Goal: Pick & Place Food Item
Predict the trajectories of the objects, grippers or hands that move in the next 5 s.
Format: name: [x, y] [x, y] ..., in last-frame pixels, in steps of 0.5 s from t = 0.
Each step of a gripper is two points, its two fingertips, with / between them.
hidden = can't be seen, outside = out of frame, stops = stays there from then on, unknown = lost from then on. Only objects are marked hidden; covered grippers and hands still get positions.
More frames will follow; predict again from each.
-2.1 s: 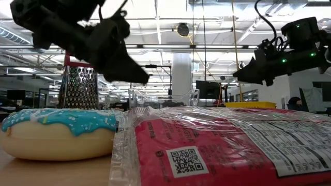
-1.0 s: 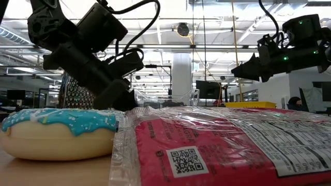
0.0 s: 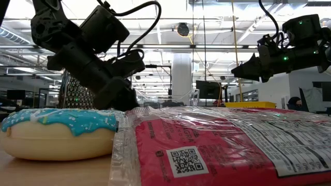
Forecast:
small white bottle with black cap: hidden hidden hidden [182, 93] [198, 63] [202, 47] [204, 47] hidden hidden hidden hidden
robot's left gripper: [152, 123]/[153, 125] [152, 124]/[153, 125] [153, 124]/[153, 125] [165, 108]/[165, 108] [192, 63]/[192, 64] [196, 47]/[196, 48] [197, 47]/[198, 48] [197, 49]/[197, 49] [202, 50]/[203, 51] [204, 52]/[204, 52] [205, 63]/[206, 63]
robot's right gripper: [232, 71]/[234, 75] [232, 71]/[234, 75] [232, 72]/[234, 75] [231, 66]/[232, 71] [228, 44]/[224, 56] [215, 35]/[209, 55] [198, 36]/[194, 54] [198, 39]/[194, 51] [254, 39]/[243, 48] outside outside

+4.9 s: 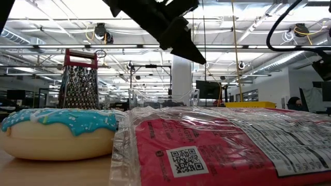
robot's left gripper: [204, 61]/[205, 61] [219, 57]/[219, 57] [219, 57]/[219, 57] [219, 57]/[219, 57] [219, 58]/[219, 57] [218, 58]/[218, 58] [216, 62]/[216, 61] [215, 63]/[215, 62] [215, 63]/[215, 62] [215, 63]/[215, 62] [210, 34]/[210, 32]
robot's right gripper: outside outside outside outside outside outside outside outside outside outside [324, 92]/[317, 93]

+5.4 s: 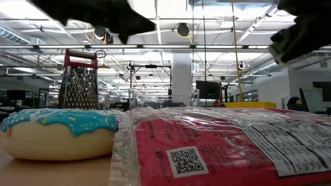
small green and white item: [278, 54] [242, 60] hidden hidden hidden hidden hidden hidden hidden hidden hidden
robot's left gripper: [155, 26]/[155, 25] [125, 15]/[125, 13] [126, 15]/[125, 14] [126, 16]/[126, 15] [126, 16]/[126, 15] [126, 16]/[126, 15] [126, 16]/[126, 15] [125, 15]/[125, 13] [124, 12]/[124, 10] [123, 70]/[123, 67] [101, 118]/[95, 119]
robot's right gripper: [281, 60]/[277, 61] [242, 66]/[242, 67] [244, 79]/[246, 80] [254, 98]/[256, 98] [256, 101]/[259, 101] [254, 100]/[260, 101] [237, 82]/[241, 85] [240, 46]/[233, 55] [254, 34]/[243, 43] stops

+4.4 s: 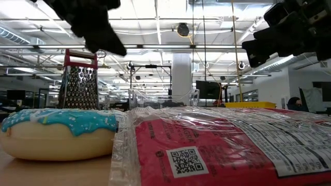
small bottle with brown cap: hidden hidden hidden hidden hidden hidden [145, 97] [163, 71] [179, 48] [184, 41] [182, 44]
toy donut with pale green icing: hidden hidden hidden hidden [76, 106] [80, 105] [93, 104] [108, 103] [118, 106] [126, 110] [127, 110]
robot's left gripper: [127, 55]/[127, 52] [104, 110]/[98, 108] [101, 125]/[96, 128] [112, 120]/[105, 124] [106, 125]/[103, 128] [112, 125]/[111, 127] [129, 113]/[129, 115] [162, 68]/[163, 71] [178, 45]/[179, 48] [179, 42]/[180, 45] [178, 44]/[178, 48]
robot's right gripper: [254, 34]/[243, 43] [254, 36]/[243, 44] [254, 36]/[243, 45] [254, 36]/[243, 45] [254, 36]/[243, 45] [254, 36]/[243, 45] [254, 36]/[243, 45] [246, 44]/[238, 52] [225, 51]/[222, 60] [196, 38]/[195, 54] [175, 36]/[175, 53]

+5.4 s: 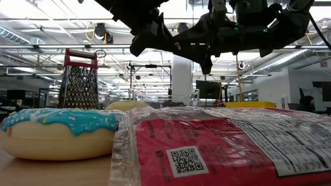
toy donut with pale green icing: [127, 110] [127, 110] [127, 110] [130, 110] [136, 110] [149, 110] stops
red food packet in clear plastic: [233, 150] [233, 150] [233, 150] [235, 151] [240, 154] stops
flat red package: [246, 115] [246, 115] [246, 115] [236, 112] [218, 106] [226, 113] stops
robot's left gripper: [177, 45]/[178, 49] [177, 48]/[177, 51] [177, 50]/[178, 53] [178, 53]/[180, 55] stops
robot's right gripper: [174, 40]/[174, 51] [174, 44]/[174, 46] [195, 77]/[192, 81] [208, 111]/[207, 115] [213, 129]/[213, 129] [224, 113]/[223, 113] [232, 120]/[228, 119] [236, 127]/[234, 126] [230, 115]/[228, 115] [233, 81]/[233, 82] [249, 86]/[251, 86]

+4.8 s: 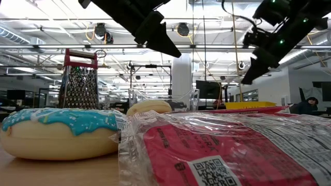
toy donut with pale green icing: [149, 110] [149, 110] [149, 110] [149, 110] [149, 110] [149, 110] [149, 110] [148, 110] [147, 110] [154, 97] [154, 52]
robot's left gripper: [179, 54]/[181, 55] [179, 54]/[181, 55] [179, 54]/[181, 55] [179, 54]/[181, 54] [163, 60]/[164, 60] [152, 100]/[151, 103] [152, 105]/[154, 111] [151, 109]/[152, 112] [152, 110]/[152, 112] [157, 92]/[157, 93] [156, 51]/[157, 51]
robot's right gripper: [244, 83]/[245, 82] [257, 91]/[260, 91] [259, 103]/[262, 102] [254, 101]/[261, 100] [230, 84]/[234, 88] [217, 60]/[218, 66] [219, 51]/[217, 60] [222, 45]/[219, 53] [223, 47]/[219, 55] stops

